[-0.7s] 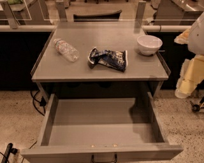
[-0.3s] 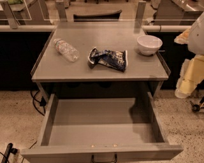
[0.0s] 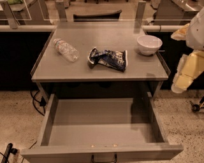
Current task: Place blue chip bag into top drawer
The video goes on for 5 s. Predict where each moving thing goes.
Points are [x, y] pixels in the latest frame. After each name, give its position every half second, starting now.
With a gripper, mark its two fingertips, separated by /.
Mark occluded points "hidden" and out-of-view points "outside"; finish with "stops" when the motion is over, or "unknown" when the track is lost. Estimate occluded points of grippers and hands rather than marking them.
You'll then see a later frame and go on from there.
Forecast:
robot gripper with yellow fingers: [176, 90]/[172, 37] [166, 77]/[167, 30] [157, 70]/[162, 28] [150, 67]/[157, 26] [132, 59]/[140, 20] [111, 52]/[121, 15] [103, 56]/[113, 22] [101, 60]/[112, 30] [100, 64]/[111, 38] [100, 67]/[110, 45] [100, 69]/[108, 52]

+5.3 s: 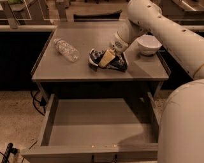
blue chip bag: [108, 60] [107, 59] [107, 59] [110, 59] [119, 62] [134, 75] [135, 83] [129, 92] [119, 108] [113, 116] [107, 119]
robot gripper with yellow fingers: [101, 66]/[105, 58] [101, 65]/[104, 60] [101, 64]/[103, 61] [104, 65]/[106, 62] [112, 68]/[113, 64] [123, 80]/[125, 76] [124, 87]/[126, 83] [119, 95]/[120, 91] [110, 111]/[112, 107] [105, 119]/[107, 116] [100, 122]/[102, 118]

